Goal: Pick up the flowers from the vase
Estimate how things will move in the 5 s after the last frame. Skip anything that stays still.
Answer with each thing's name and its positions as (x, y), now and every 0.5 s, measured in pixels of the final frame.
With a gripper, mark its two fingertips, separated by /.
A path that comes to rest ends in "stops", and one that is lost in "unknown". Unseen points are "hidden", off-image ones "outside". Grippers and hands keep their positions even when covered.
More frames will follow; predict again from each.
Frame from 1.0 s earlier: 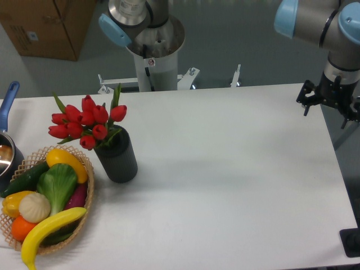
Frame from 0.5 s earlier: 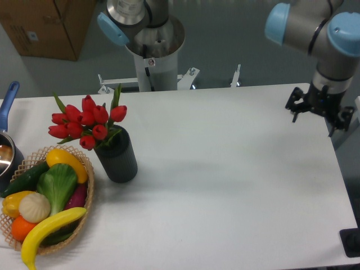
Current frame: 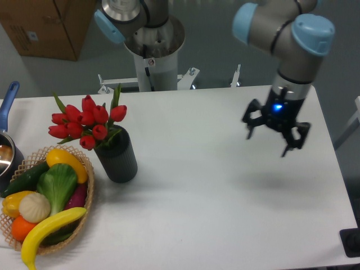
red tulip bouquet: (90, 123) (90, 123) (90, 123) (90, 123) (90, 123) (90, 125) (89, 125) (89, 111) (90, 91) (91, 70) (119, 61)
gripper: (284, 153)/(252, 137) (218, 166)/(187, 145) (189, 138)/(161, 119) (138, 134)/(115, 111) (122, 139)/(101, 113) (106, 154)/(89, 127) (98, 140)/(98, 140) (85, 120)/(85, 120) (79, 101)/(79, 101) (88, 81)/(88, 81) (108, 76)/(108, 76)

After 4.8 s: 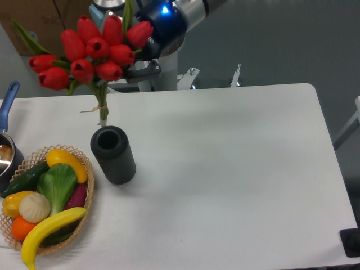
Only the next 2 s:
red tulip bouquet: (92, 59) (154, 64) (193, 89) (210, 120) (217, 146)
gripper: (90, 76)/(90, 76) (151, 80)/(151, 80) (191, 104)/(191, 104) (214, 124)/(214, 124) (225, 146)/(225, 146)

